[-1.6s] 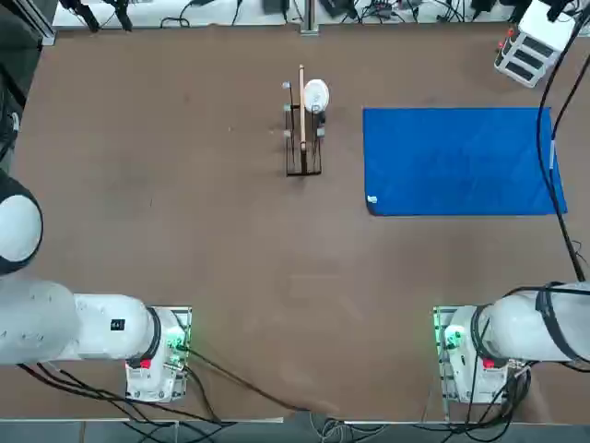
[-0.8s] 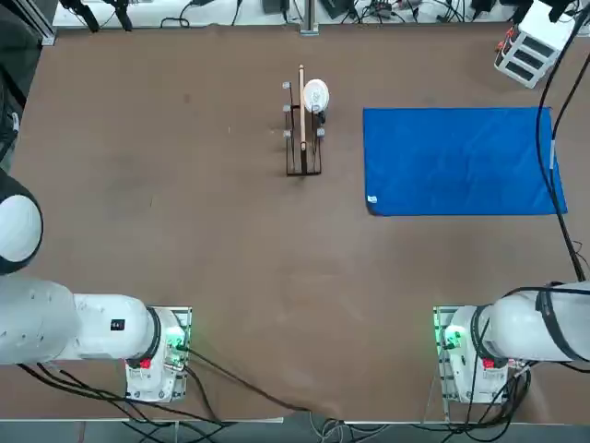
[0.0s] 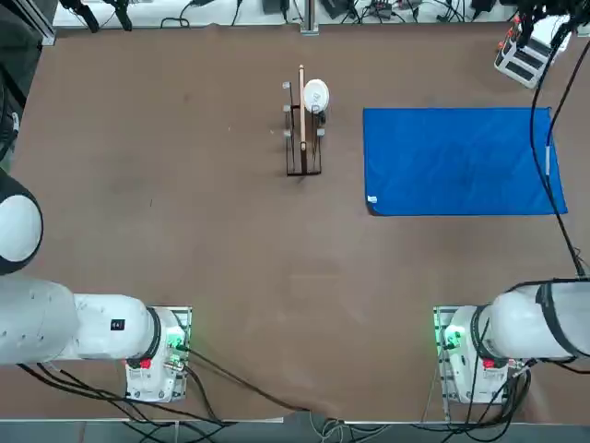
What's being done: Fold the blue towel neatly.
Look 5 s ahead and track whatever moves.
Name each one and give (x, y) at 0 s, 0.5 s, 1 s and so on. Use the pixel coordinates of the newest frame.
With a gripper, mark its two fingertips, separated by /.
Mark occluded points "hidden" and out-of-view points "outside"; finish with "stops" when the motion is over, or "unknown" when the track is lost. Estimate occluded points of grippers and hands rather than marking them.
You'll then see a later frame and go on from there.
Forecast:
right gripper: (521, 47)/(555, 49) (531, 84)/(562, 92) (542, 117)/(571, 129) (553, 147)/(580, 160) (562, 174)/(586, 187) (562, 192)/(584, 204) (558, 199)/(578, 210) (557, 205)/(576, 216) stops

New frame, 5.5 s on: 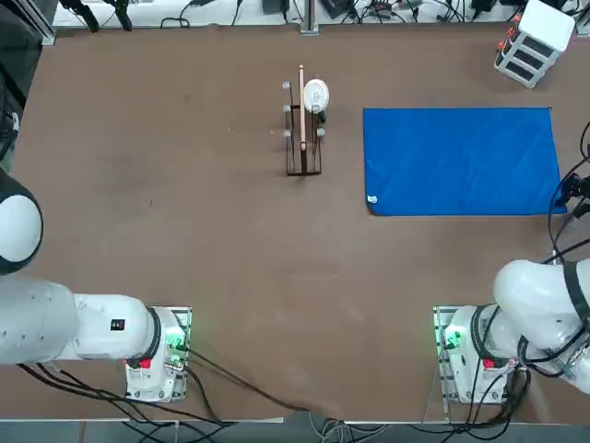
blue towel: (462, 162) (462, 162) (462, 162) (462, 162) (462, 162) (462, 162) (462, 161) (457, 161) (450, 160) (442, 160) (436, 160)
right gripper: (557, 206)/(575, 217) (555, 207)/(573, 218) (555, 207)/(571, 216) (558, 208)/(567, 213) (560, 207)/(563, 209) (560, 203)/(563, 205) (568, 192)/(571, 194) (551, 174)/(554, 176) (526, 161)/(528, 162) (494, 158)/(497, 159) (467, 158)/(470, 159)

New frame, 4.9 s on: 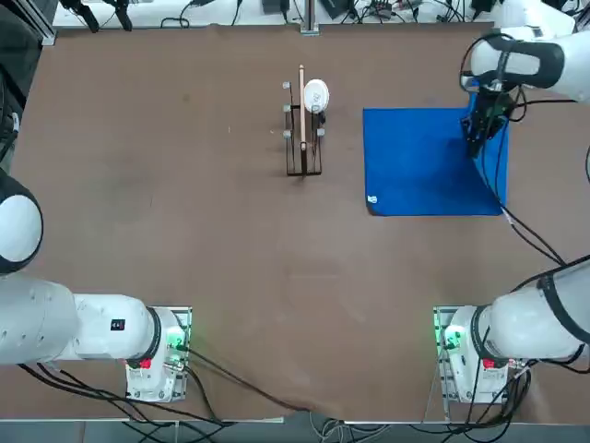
blue towel: (437, 160) (431, 161) (428, 161) (425, 161) (421, 162) (419, 162) (416, 162) stops
right gripper: (471, 157)/(474, 158) (456, 162)/(459, 163) (442, 167)/(444, 168) (428, 172)/(431, 173) (414, 177)/(417, 178) (404, 187)/(407, 188) (393, 193)/(396, 194) (386, 193)/(389, 194) (380, 193)/(382, 194) (373, 193)/(376, 194) (370, 195)/(372, 196)

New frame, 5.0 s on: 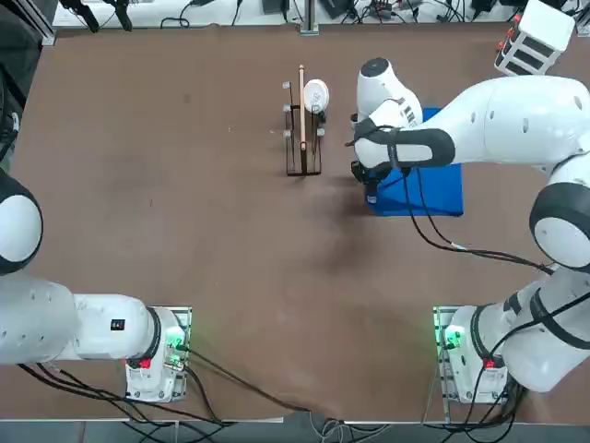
right gripper: (370, 195)/(372, 196) (366, 199)/(369, 200) (363, 197)/(371, 197) (359, 187)/(380, 186) (372, 151)/(397, 153) (390, 123)/(412, 131) (398, 117)/(416, 127) (402, 116)/(416, 129) (402, 115)/(415, 129) (399, 116)/(412, 130) (398, 117)/(410, 131)

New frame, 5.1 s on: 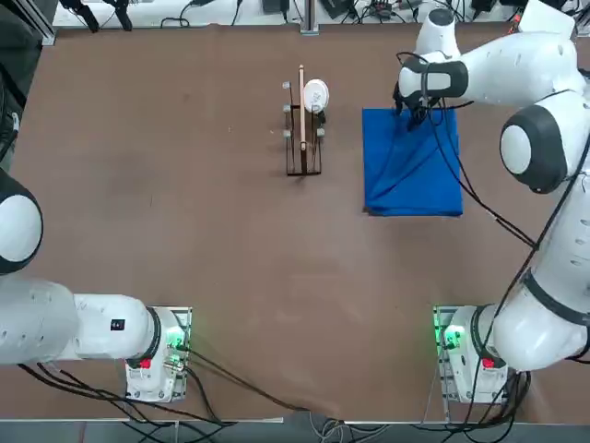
right gripper: (397, 117)/(409, 131) (396, 120)/(408, 133) (398, 122)/(405, 130) (400, 125)/(403, 127) (400, 123)/(403, 126) (400, 119)/(403, 122) (394, 111)/(396, 113) (387, 102)/(390, 104) (380, 99)/(383, 101) (372, 100)/(374, 102) (363, 102)/(366, 103)

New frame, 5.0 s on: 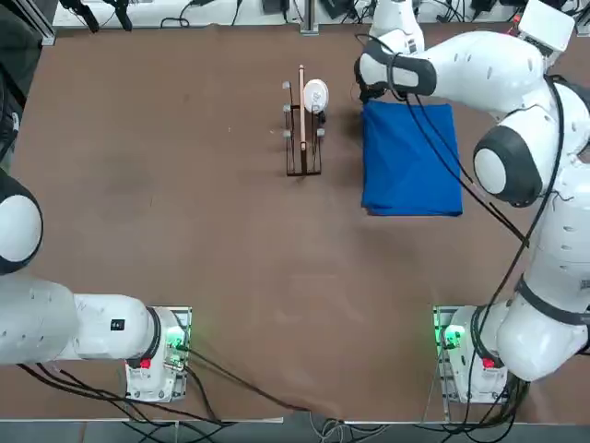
right gripper: (363, 102)/(366, 103) (365, 97)/(368, 99) (365, 93)/(368, 95) (363, 94)/(366, 96) (360, 87)/(369, 96) (365, 71)/(384, 83) (381, 54)/(407, 61) (420, 38)/(449, 39) (459, 21)/(490, 17) (482, 22)/(516, 22) (494, 22)/(528, 24)

